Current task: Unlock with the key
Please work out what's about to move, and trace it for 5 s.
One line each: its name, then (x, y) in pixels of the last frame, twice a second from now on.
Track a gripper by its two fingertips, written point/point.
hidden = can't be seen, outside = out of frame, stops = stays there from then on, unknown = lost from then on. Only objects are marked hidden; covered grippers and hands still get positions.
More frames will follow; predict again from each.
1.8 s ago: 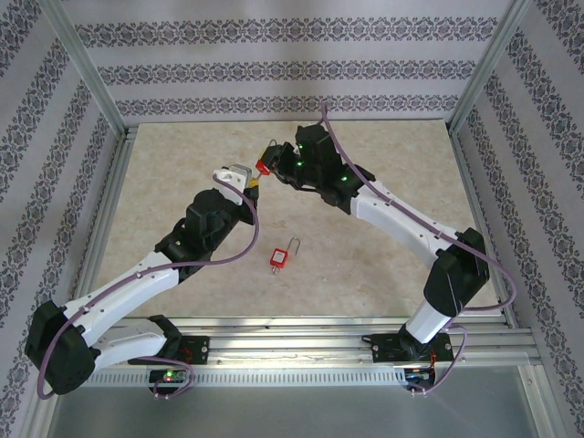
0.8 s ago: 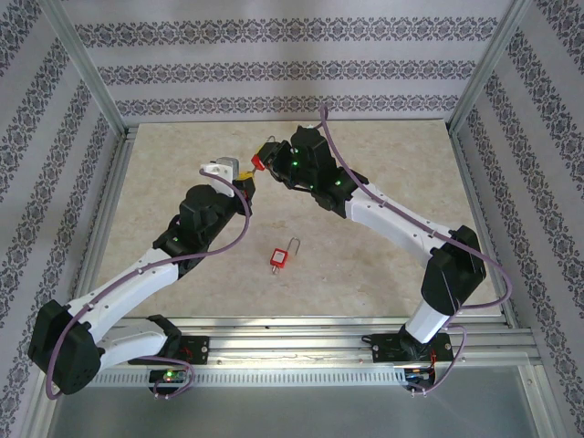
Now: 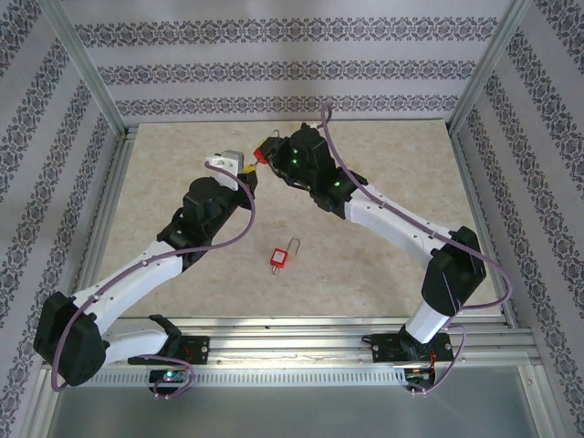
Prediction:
red padlock: (266, 149) (264, 151) (260, 149) (259, 149) (259, 149) (254, 153) (243, 164) (241, 167) (243, 178) (249, 185) (250, 186)
small silver key: (255, 167) (253, 169) (249, 166) (248, 166) (247, 166) (242, 170) (232, 181) (230, 185) (234, 196) (241, 204) (242, 204)
robot's left gripper: (254, 168)/(254, 168) (251, 170)/(251, 170) (249, 167)/(249, 167) (251, 162)/(251, 162) (255, 155)/(256, 156) (244, 166)/(254, 169) (231, 175)/(248, 179) (229, 178)/(247, 182) (218, 180)/(236, 183) (225, 192)/(236, 195) (245, 202)/(250, 204)
robot's right gripper: (260, 149)/(263, 153) (257, 151)/(260, 155) (253, 149)/(256, 153) (252, 146)/(255, 151) (258, 142)/(261, 146) (248, 155)/(251, 159) (238, 166)/(242, 170) (236, 169)/(239, 173) (240, 182)/(244, 186) (245, 185)/(249, 189) (245, 185)/(248, 189)

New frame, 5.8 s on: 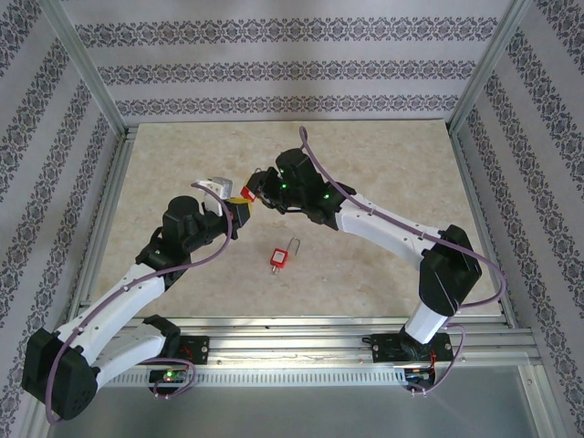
small silver key: (244, 203) (242, 204) (240, 203) (239, 202) (239, 201) (237, 201) (234, 203) (234, 209) stops
robot's left gripper: (250, 202)/(251, 203) (249, 204)/(249, 204) (243, 207)/(245, 207) (241, 205)/(246, 207) (244, 203)/(244, 203) (244, 203)/(245, 203) (246, 209)/(247, 209) (238, 215)/(238, 216) (215, 208)/(237, 230) (220, 215)/(241, 219) (227, 211)/(238, 212)

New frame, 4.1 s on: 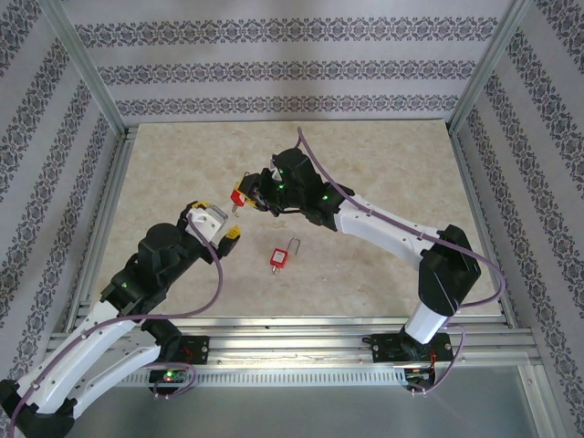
red padlock: (241, 191) (241, 191) (243, 193) (245, 196) (246, 197) (247, 197) (249, 198) stops
small silver key: (235, 210) (235, 210) (235, 212) (235, 214) (235, 214) (236, 214) (238, 214) stops
robot's left gripper: (212, 207)/(236, 227) (223, 216)/(241, 219) (228, 208)/(238, 210) (226, 207)/(235, 211) (233, 207)/(238, 209) (238, 209)/(238, 209) (240, 210)/(240, 210) (245, 215)/(245, 215) (247, 222)/(247, 223) (246, 226)/(246, 226) (239, 219)/(248, 245)
robot's right gripper: (238, 190)/(241, 194) (238, 190)/(242, 194) (239, 193)/(242, 197) (242, 194)/(246, 199) (241, 196)/(245, 200) (243, 196)/(246, 200) (244, 196)/(248, 200) (246, 200)/(250, 204) (248, 206)/(251, 210) (247, 207)/(251, 212) (244, 201)/(247, 205)

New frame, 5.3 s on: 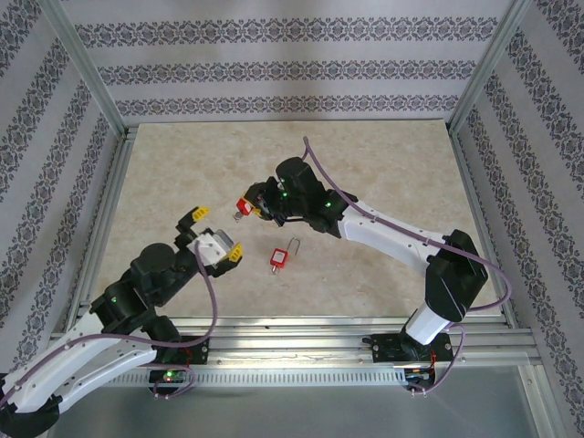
red padlock: (250, 200) (250, 200) (249, 200) (247, 200) (245, 201) (243, 202) (237, 203) (237, 207) (240, 209) stops
small silver key: (238, 216) (238, 216) (237, 217) (235, 216) (233, 216) (231, 217) (228, 218) stops
robot's left gripper: (213, 213)/(239, 244) (225, 223)/(254, 233) (229, 217)/(253, 218) (239, 209)/(253, 210) (239, 211)/(244, 211) (237, 212)/(242, 212) (232, 213)/(237, 213) (232, 220)/(237, 220) (233, 219)/(238, 220) (236, 221)/(241, 222) (237, 222)/(242, 222)
robot's right gripper: (245, 199)/(249, 203) (245, 199)/(249, 203) (243, 201)/(246, 206) (244, 199)/(247, 204) (241, 201)/(244, 205) (240, 201)/(244, 206) (239, 190)/(253, 207) (256, 194)/(265, 200) (253, 202)/(259, 206) stops

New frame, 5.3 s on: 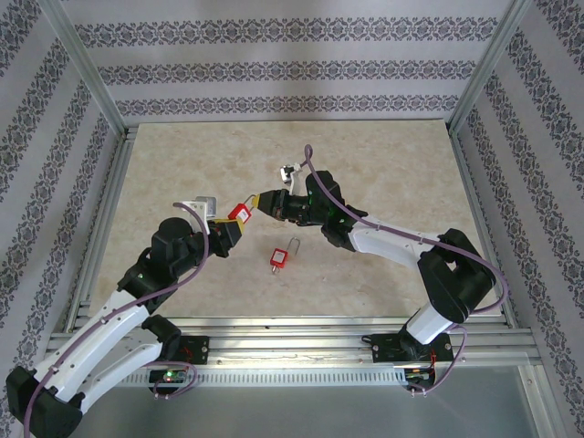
red padlock: (242, 211) (241, 213) (241, 214) (242, 216) (242, 216) (241, 215) (240, 215) (239, 216) (240, 218) (255, 212) (269, 205)
small silver key: (231, 223) (230, 224) (229, 226) (229, 227) (230, 227) (229, 227) (228, 226) (226, 227) (226, 232) (241, 226) (256, 220)
robot's left gripper: (236, 222)/(241, 222) (234, 224)/(239, 224) (234, 225)/(238, 226) (234, 226)/(238, 227) (238, 225)/(242, 226) (237, 223)/(241, 225) (234, 222)/(238, 223) (232, 224)/(237, 225) (228, 225)/(241, 229) (202, 220)/(233, 230) (246, 225)/(260, 239)
robot's right gripper: (254, 201)/(255, 201) (255, 203)/(255, 204) (257, 206)/(257, 206) (259, 207)/(259, 207) (261, 206)/(262, 206) (262, 195)/(270, 206) (236, 199)/(246, 213) (234, 206)/(242, 217) (236, 211)/(240, 218) (259, 208)/(265, 215) (267, 199)/(273, 205)

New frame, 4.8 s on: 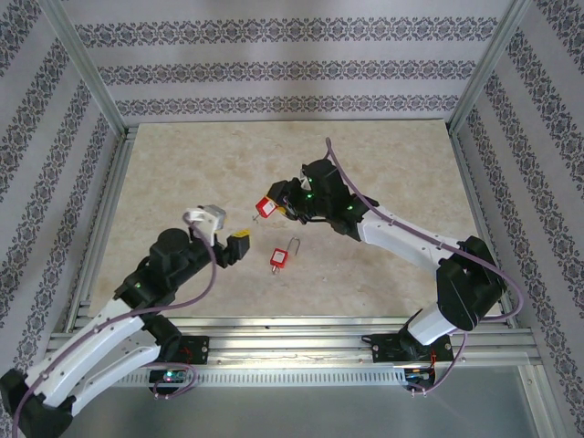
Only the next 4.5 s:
red padlock: (269, 203) (268, 208) (266, 211) (264, 213) stops
small silver key: (255, 218) (255, 222) (253, 224) (251, 226) stops
robot's left gripper: (227, 219)/(249, 231) (255, 221)/(264, 234) (253, 219)/(261, 231) (246, 218)/(256, 231) (252, 224)/(255, 229) (254, 229)/(256, 232) (255, 234)/(255, 236) (233, 217)/(260, 246) (236, 225)/(259, 228) (248, 225)/(265, 227)
robot's right gripper: (267, 196)/(273, 202) (266, 200)/(272, 206) (262, 203)/(268, 209) (260, 205)/(266, 211) (259, 206)/(265, 212) (258, 209)/(264, 215) (258, 213)/(264, 219) (257, 209)/(262, 215) stops

